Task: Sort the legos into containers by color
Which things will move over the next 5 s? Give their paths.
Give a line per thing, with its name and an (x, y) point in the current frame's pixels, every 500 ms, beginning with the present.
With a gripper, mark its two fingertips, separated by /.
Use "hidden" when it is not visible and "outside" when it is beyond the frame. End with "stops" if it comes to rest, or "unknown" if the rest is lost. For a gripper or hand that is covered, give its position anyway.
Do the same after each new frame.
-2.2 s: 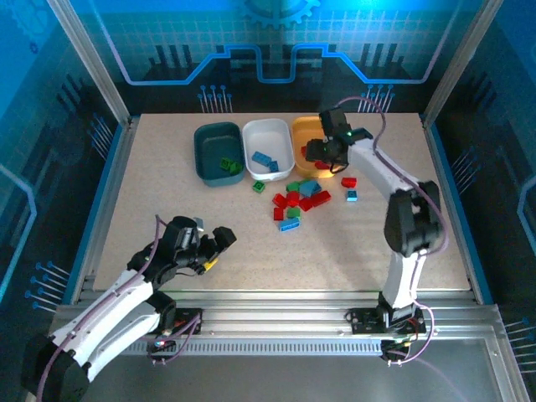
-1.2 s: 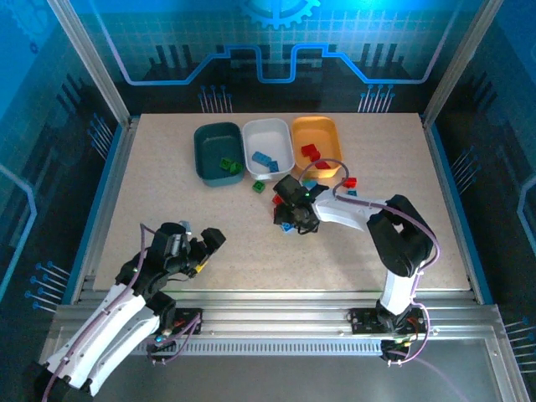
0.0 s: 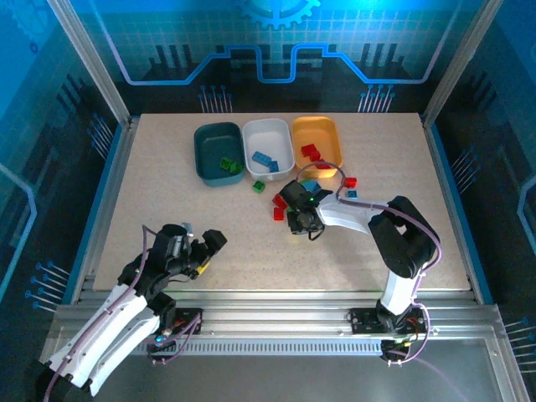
green lego brick: (259, 187) (259, 187) (259, 187) (259, 187) hidden hidden hidden hidden hidden hidden (216, 155)
robot's left gripper: (208, 260)/(225, 241) (206, 257)/(223, 238) (209, 253)/(228, 235) (216, 235)/(235, 221) (242, 190)/(263, 185) (248, 192)/(268, 195) (250, 186)/(267, 191) (255, 184)/(268, 188) (258, 185)/(267, 188) (254, 191)/(262, 193) (218, 148)/(227, 148)
robot's right gripper: (298, 227)/(306, 225) (299, 208)/(307, 207) (272, 161)/(280, 160) (269, 158)/(283, 155) (319, 191)/(336, 192) (326, 192)/(344, 194) (331, 195)/(349, 198) (333, 198)/(351, 200) (333, 198)/(351, 200) (333, 203)/(351, 205) (329, 204)/(346, 207)

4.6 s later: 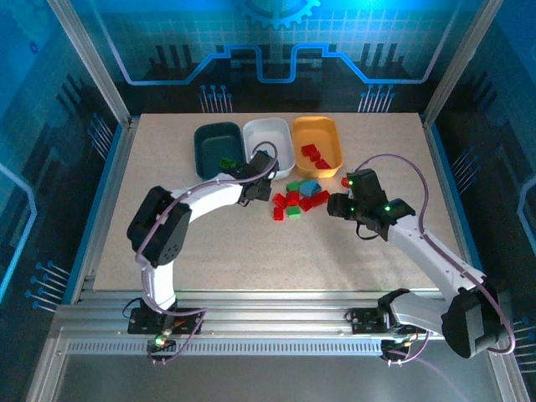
green lego brick: hidden (216, 155) hidden (220, 174) stops
red lego brick: (278, 214) (278, 214) (278, 214) hidden hidden hidden hidden hidden hidden (332, 161) (332, 161)
robot's left gripper: (253, 186)/(261, 188) (212, 148)/(220, 147) (208, 161)/(230, 158) (199, 186)/(224, 174) (201, 210)/(224, 196) (203, 212)/(226, 198) (218, 229)/(239, 216) (236, 241)/(259, 230) (251, 231)/(273, 224) (278, 218)/(301, 216) (278, 213)/(299, 213)
robot's right gripper: (333, 203)/(351, 205) (329, 205)/(346, 207) (303, 211)/(323, 211) (274, 217)/(292, 214) (271, 218)/(285, 214) (273, 219)/(281, 217) (304, 167)/(312, 167) (320, 154)/(329, 155) (323, 155)/(339, 158) (340, 207)/(357, 211) (341, 203)/(358, 207)

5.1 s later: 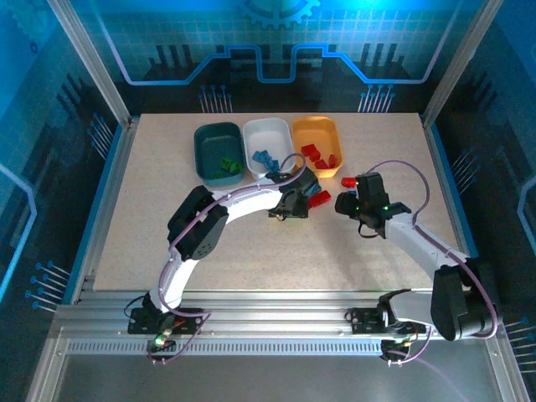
green lego brick: (293, 214) (293, 214) (293, 214) (293, 215) (282, 221) (249, 188) (223, 161) hidden hidden (229, 158) (229, 158)
robot's left gripper: (279, 212)/(299, 213) (284, 212)/(301, 212) (283, 213)/(299, 213) (284, 213)/(295, 214) (274, 218)/(284, 219) (218, 165)/(229, 163) (215, 158)/(227, 155) (208, 164)/(233, 156) (212, 214)/(233, 199) (216, 213)/(235, 198) (212, 236)/(231, 219)
robot's right gripper: (342, 203)/(358, 207) (343, 203)/(359, 208) (343, 203)/(359, 208) (343, 202)/(360, 208) (343, 202)/(360, 207) (344, 202)/(360, 207) (345, 202)/(361, 207) (344, 194)/(364, 200) (343, 187)/(359, 191) (347, 196)/(354, 198) (303, 162)/(311, 162)

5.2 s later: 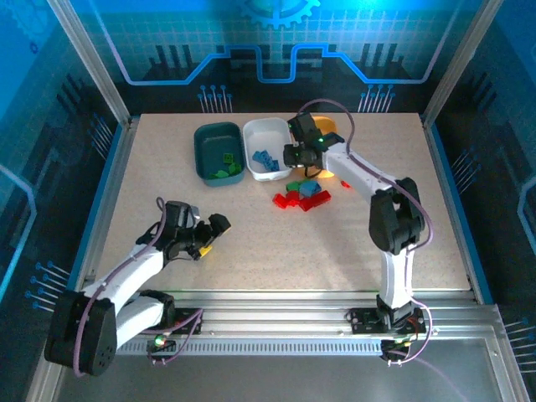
small blue lego brick: (307, 188) (307, 188) (307, 188) hidden hidden hidden hidden hidden (279, 166) hidden hidden
robot's left gripper: (211, 245)/(229, 227) (212, 243)/(229, 225) (217, 244)/(234, 228) (231, 243)/(250, 229) (230, 242)/(248, 227) (230, 239)/(249, 224) (229, 237)/(249, 223) (220, 234)/(239, 218) (220, 233)/(239, 217) (219, 237)/(237, 221) (218, 237)/(236, 221)
robot's right gripper: (290, 158)/(297, 158) (271, 154)/(284, 152) (287, 163)/(306, 162) (298, 189)/(319, 191) (296, 188)/(316, 191) (300, 188)/(312, 190) (307, 194)/(318, 196) (280, 164)/(291, 163) (272, 156)/(289, 154) (268, 194)/(284, 188) (267, 204)/(281, 196)

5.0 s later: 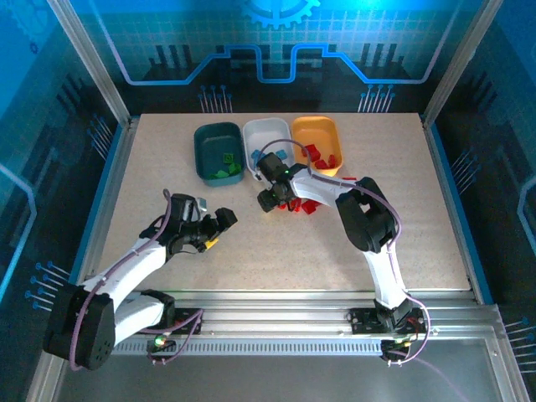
red lego brick: (280, 202) (279, 203) (308, 171) (321, 157) (320, 158) (319, 158) (319, 158) (319, 158) (318, 158) hidden hidden
red lego brick: (295, 203) (295, 203) (295, 203) (295, 203) (295, 203) (294, 203) (287, 206) (295, 193) (313, 169) hidden (325, 154)
robot's left gripper: (218, 237)/(236, 221) (218, 239)/(236, 222) (250, 233)/(272, 223) (257, 229)/(279, 219) (232, 227)/(254, 214) (224, 237)/(245, 223) (223, 237)/(244, 223) (223, 237)/(244, 223) (228, 240)/(249, 226) (240, 234)/(262, 221) (211, 220)/(231, 204)
robot's right gripper: (267, 204)/(281, 196) (270, 204)/(278, 199) (309, 146)/(317, 146) (314, 147)/(331, 148) (291, 197)/(309, 197) (288, 199)/(302, 200) (284, 200)/(295, 199) (285, 203)/(294, 202) (321, 151)/(330, 152) (312, 155)/(329, 156) (286, 186)/(302, 181)

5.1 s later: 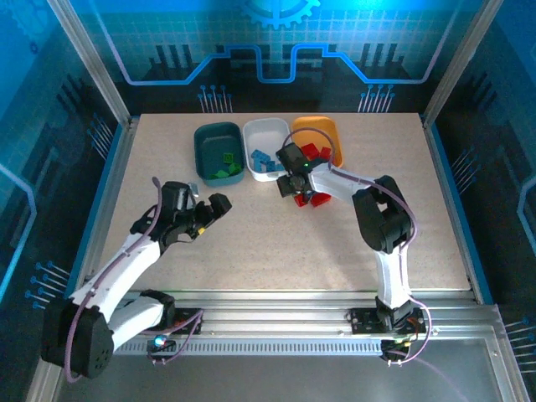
long red lego brick: (320, 199) (320, 199) (320, 199) hidden hidden hidden (320, 199) hidden hidden hidden (316, 162)
robot's left gripper: (209, 222)/(228, 206) (205, 225)/(225, 209) (197, 226)/(216, 208) (189, 225)/(206, 204) (193, 224)/(208, 204) (212, 238)/(227, 220) (223, 236)/(239, 219) (222, 235)/(238, 218) (222, 235)/(238, 219) (222, 237)/(238, 220) (243, 242)/(263, 229)
robot's right gripper: (286, 188)/(302, 182) (288, 188)/(298, 184) (274, 186)/(284, 182) (235, 164)/(244, 160) (221, 161)/(239, 153) (288, 185)/(311, 184) (316, 197)/(338, 202) (315, 197)/(333, 203) (326, 202)/(333, 204) (332, 202)/(339, 203) (313, 162)/(322, 163)

